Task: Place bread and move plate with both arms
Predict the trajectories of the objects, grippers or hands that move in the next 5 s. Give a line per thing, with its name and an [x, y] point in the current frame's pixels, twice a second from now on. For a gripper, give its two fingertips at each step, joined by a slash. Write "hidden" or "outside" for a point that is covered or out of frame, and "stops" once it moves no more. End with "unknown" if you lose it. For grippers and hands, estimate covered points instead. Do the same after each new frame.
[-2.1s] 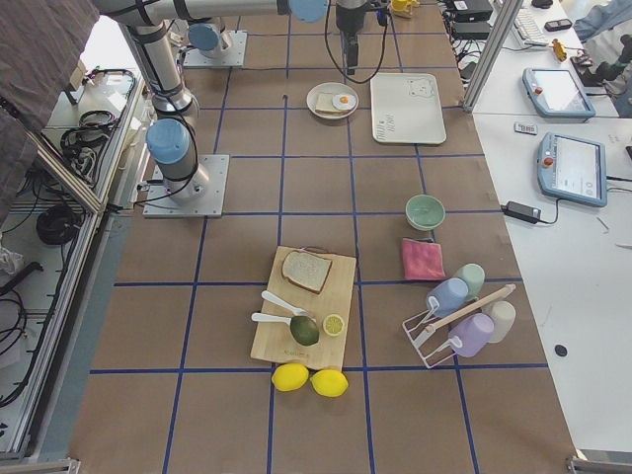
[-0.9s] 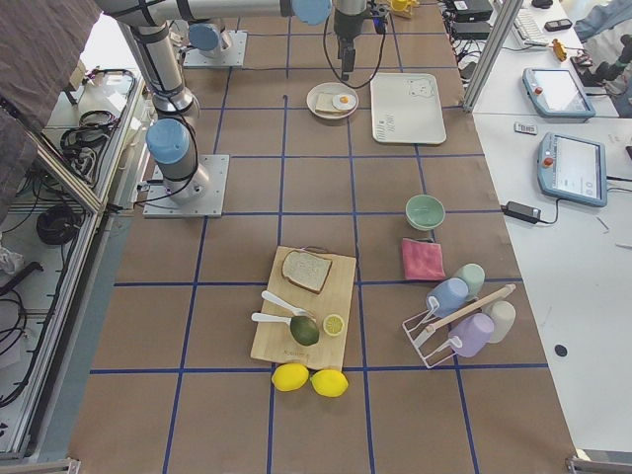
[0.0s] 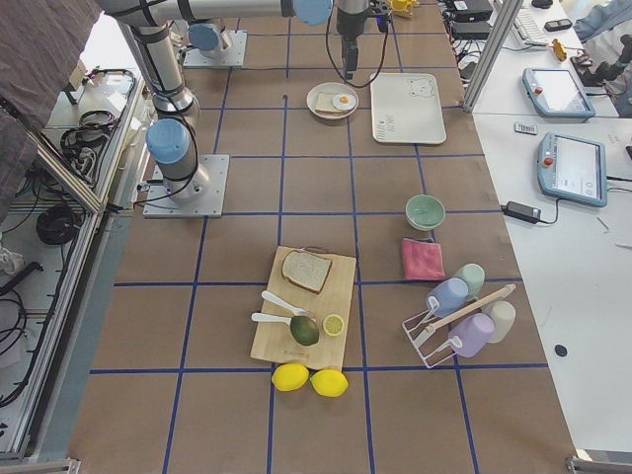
robot's right gripper: [346, 59]/[349, 78] [348, 65]/[350, 85] [357, 68]/[358, 89] [356, 61]/[358, 81] [354, 59]/[357, 79] [356, 106]/[355, 125] [343, 183]/[336, 203] [326, 235]/[318, 252] [323, 248]/[317, 264] [316, 253]/[310, 267] [312, 258]/[310, 264]

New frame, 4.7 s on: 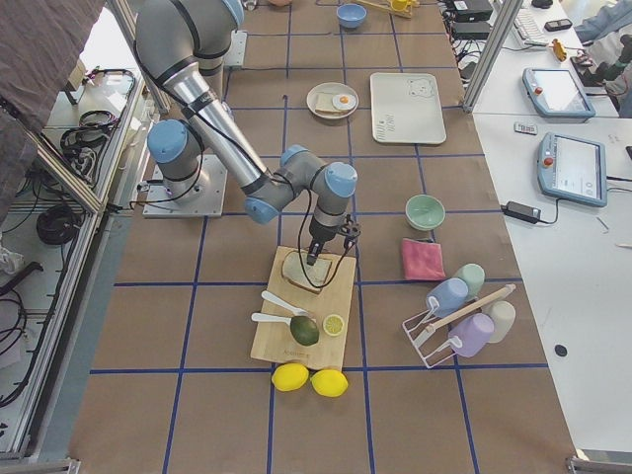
top bread slice: [306, 271] [305, 271] [310, 267] [315, 254] [321, 201] [328, 148] [334, 97] stops
robot's right gripper: [314, 256]/[310, 266] [312, 259]/[310, 263] [312, 260]/[311, 260] [322, 241]/[322, 242] [343, 169]/[343, 170] [344, 101]/[344, 101] [337, 83]/[336, 84] [334, 83]/[334, 84] [337, 85]/[337, 86] [344, 77]/[342, 86] [357, 70]/[357, 87]

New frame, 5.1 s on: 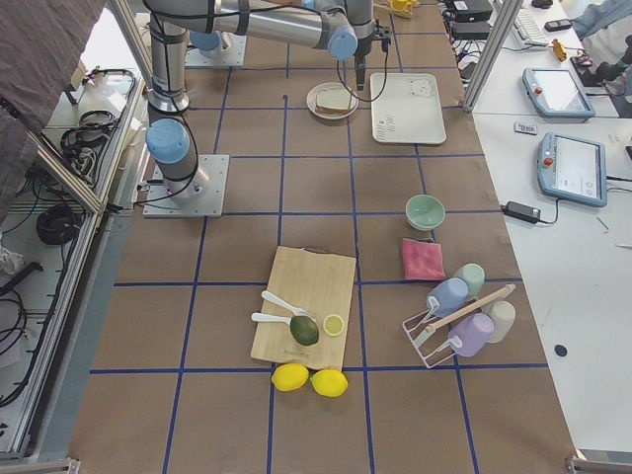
top bread slice: [334, 99] [334, 99] [334, 99] [334, 99] [334, 99] [334, 99] [339, 95] [348, 88] [362, 85] [383, 89] [403, 93]
round cream plate: [332, 101] [332, 101] [332, 101] [332, 101] [332, 101] [332, 101] [337, 96] [346, 89] [359, 85] [380, 89] [400, 93]
bottom bread slice: [331, 103] [331, 103] [331, 103] [331, 103] [331, 103] [331, 103] [336, 99] [346, 92] [359, 89] [380, 93] [400, 97]
robot's left gripper: outside/[336, 6] [345, 23]/[347, 34] [343, 53]/[344, 63] [340, 70]/[340, 78] [336, 79]/[335, 86] [334, 86]/[333, 89] [336, 85]/[336, 85] [345, 75]/[345, 76] [358, 62]/[358, 63] [381, 66]/[381, 66] [396, 79]/[396, 79]
robot's right gripper: [360, 72]/[360, 89] [353, 76]/[356, 95] [345, 59]/[350, 78] [348, 57]/[353, 77] [351, 56]/[356, 75] [353, 53]/[357, 73] [353, 50]/[355, 70] [352, 45]/[353, 64] stops

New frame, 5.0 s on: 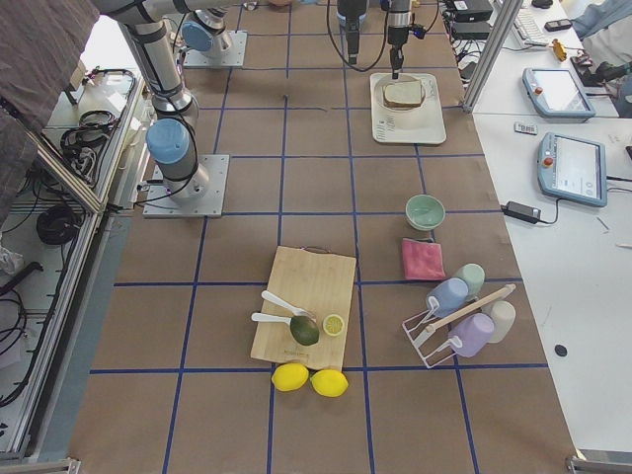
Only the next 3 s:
robot's left gripper: [395, 78]/[395, 78] [400, 85]/[401, 85] [398, 72]/[403, 77] [385, 42]/[390, 51] outside/[359, 10] outside outside

